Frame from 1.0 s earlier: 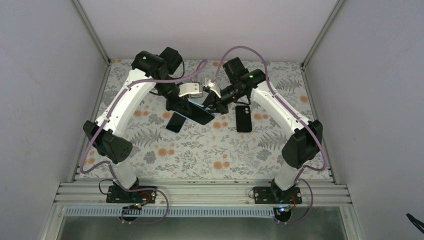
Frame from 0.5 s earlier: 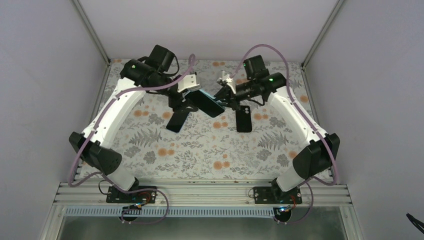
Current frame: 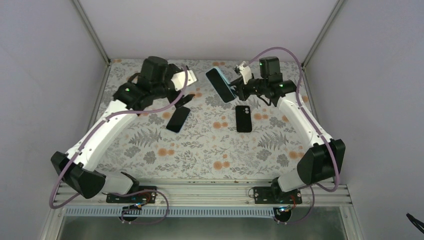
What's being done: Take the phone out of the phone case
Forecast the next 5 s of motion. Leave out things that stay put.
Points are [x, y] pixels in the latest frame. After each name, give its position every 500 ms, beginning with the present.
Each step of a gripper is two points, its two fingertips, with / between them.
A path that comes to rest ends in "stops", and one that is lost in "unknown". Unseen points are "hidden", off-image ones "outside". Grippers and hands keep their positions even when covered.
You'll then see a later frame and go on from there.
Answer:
black phone: [220, 85] [212, 61] [212, 57] [211, 55] [211, 52] [207, 53] [204, 53] [203, 63] [197, 67] [193, 106] [197, 126]
light blue phone case: [221, 84] [213, 61] [213, 57] [213, 55] [213, 52] [209, 53] [207, 53] [210, 62] [228, 77] [224, 101] [222, 107]
robot's left gripper: [183, 73]/[194, 95] [204, 66]/[217, 87] [207, 66]/[221, 85] [206, 61]/[221, 79] [202, 60]/[218, 75] [195, 60]/[209, 69] [202, 64]/[206, 66] [202, 62]/[203, 63] [198, 68]/[199, 69] [193, 107]/[193, 108] [199, 128]/[199, 129]
robot's right gripper: [226, 87]/[227, 86] [219, 68]/[220, 68] [217, 64]/[219, 64] [217, 64]/[218, 63] [216, 62]/[218, 62] [210, 64]/[211, 63] [206, 63]/[208, 62] [214, 72]/[215, 72] [232, 83]/[233, 82] [231, 111]/[231, 111] [226, 109]/[227, 108]

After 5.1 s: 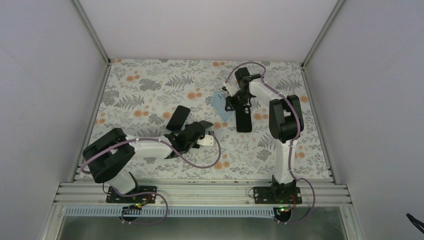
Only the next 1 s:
robot's left gripper: [200, 128]/[200, 131] [205, 131]/[202, 151] [129, 55]/[149, 67]
robot's right gripper: [226, 110]/[229, 109] [231, 111]/[243, 104] [275, 78]/[297, 71]

